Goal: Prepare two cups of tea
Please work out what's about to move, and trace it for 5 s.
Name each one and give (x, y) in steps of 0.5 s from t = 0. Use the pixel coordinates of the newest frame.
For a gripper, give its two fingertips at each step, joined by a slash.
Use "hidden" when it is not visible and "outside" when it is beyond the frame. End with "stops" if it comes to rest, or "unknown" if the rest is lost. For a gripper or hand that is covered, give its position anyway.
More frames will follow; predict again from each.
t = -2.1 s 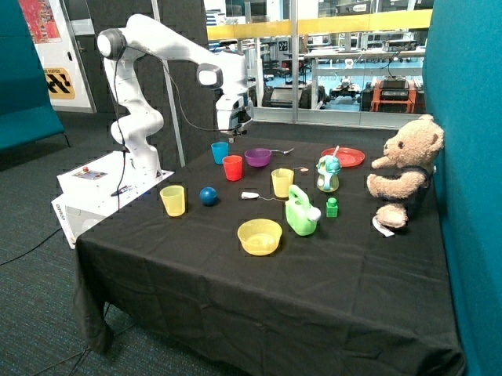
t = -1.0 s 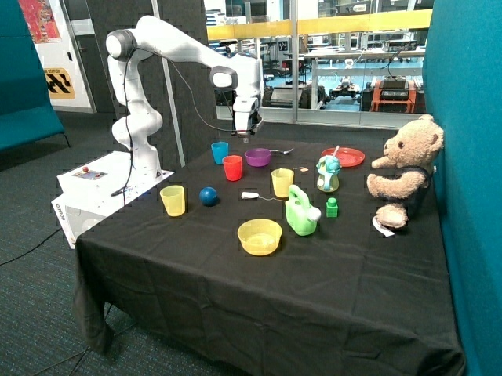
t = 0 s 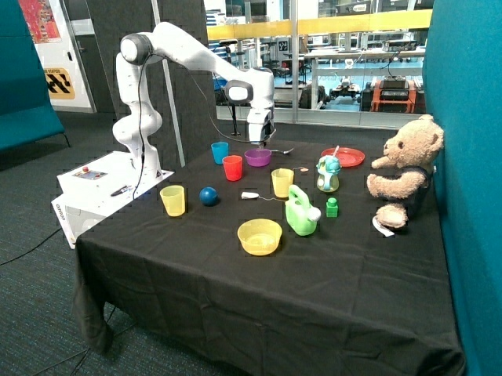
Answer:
gripper: (263, 150)/(265, 147) (263, 157)/(268, 152) (268, 162)/(273, 157) (274, 166)/(277, 162) (280, 167)/(283, 164) (281, 170)/(284, 165) (281, 172)/(284, 167) (282, 174)/(285, 169) stops

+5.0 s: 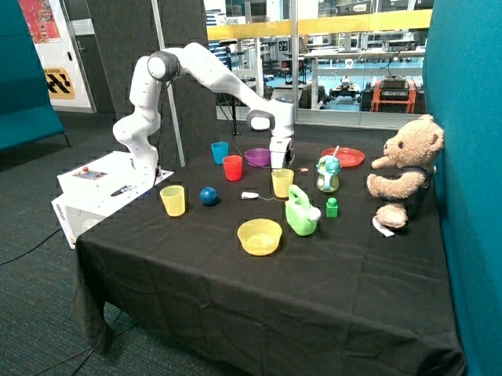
tea bag with orange tag: hidden (285, 164) (279, 156) (271, 147) (262, 141) (254, 136) (245, 131) (235, 129) (227, 130) (223, 134) (220, 138)
gripper: (283, 174)/(283, 172) (282, 166)/(282, 166) (276, 156)/(276, 156) (267, 148)/(267, 147) (259, 142)/(259, 142) (251, 137)/(251, 137) (242, 132)/(242, 132) (232, 131)/(232, 130) (224, 131)/(224, 131) (220, 136)/(220, 135) (217, 140)/(217, 140)

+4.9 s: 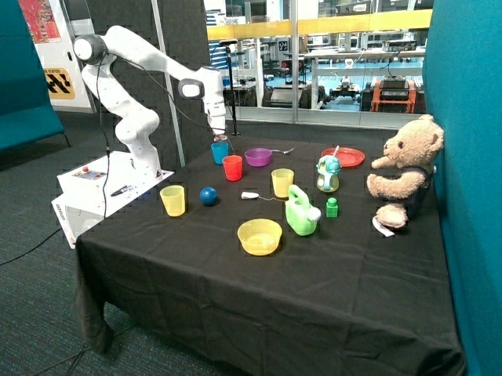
gripper: (218, 140)/(217, 139) (215, 141)/(215, 141) (215, 142)/(214, 141) (214, 142)/(214, 141) (215, 142)/(214, 141) (217, 143)/(214, 139) (222, 142)/(219, 138) (232, 139)/(230, 135) (238, 141)/(238, 137) (239, 149)/(241, 144) (238, 160)/(242, 155)

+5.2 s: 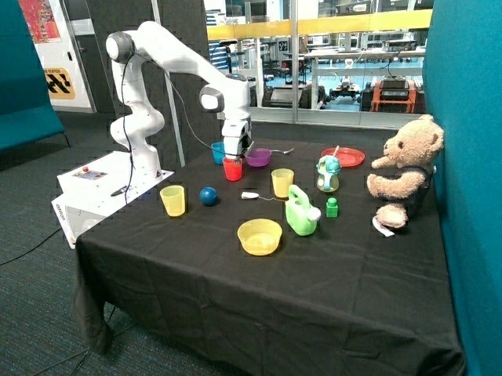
tea bag with yellow tag: (249, 195) (249, 195) (249, 195) (249, 195) (249, 195) (249, 195) (248, 192) (247, 189) (246, 186) (248, 173) (250, 161)
gripper: (238, 165)/(242, 159) (239, 176)/(243, 170) (240, 184)/(245, 178) (243, 191)/(247, 185) (244, 196)/(248, 190) (245, 198)/(248, 192) (245, 196)/(246, 195) (242, 195)/(243, 194) (242, 187)/(242, 187) (245, 176)/(245, 175) (248, 162)/(248, 162)

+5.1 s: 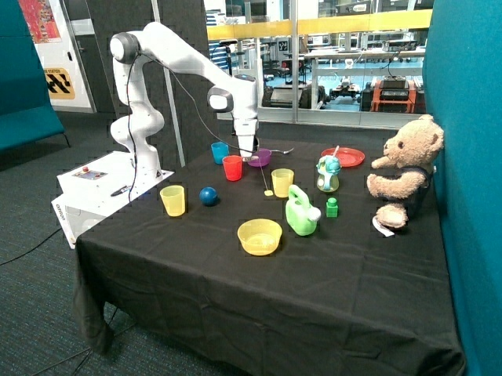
tea bag with yellow tag: (250, 158) (244, 153) (238, 148) (233, 152) (230, 156) (231, 157) (232, 157) (232, 157) hidden hidden hidden
gripper: (248, 160)/(248, 160) (244, 151)/(244, 150) (235, 150)/(235, 150) (228, 155)/(228, 154) (227, 158)/(227, 158) (228, 159)/(228, 159) (231, 158)/(231, 158) (231, 158)/(231, 158) (231, 159)/(231, 157) (230, 160)/(230, 155) (230, 158)/(230, 152)

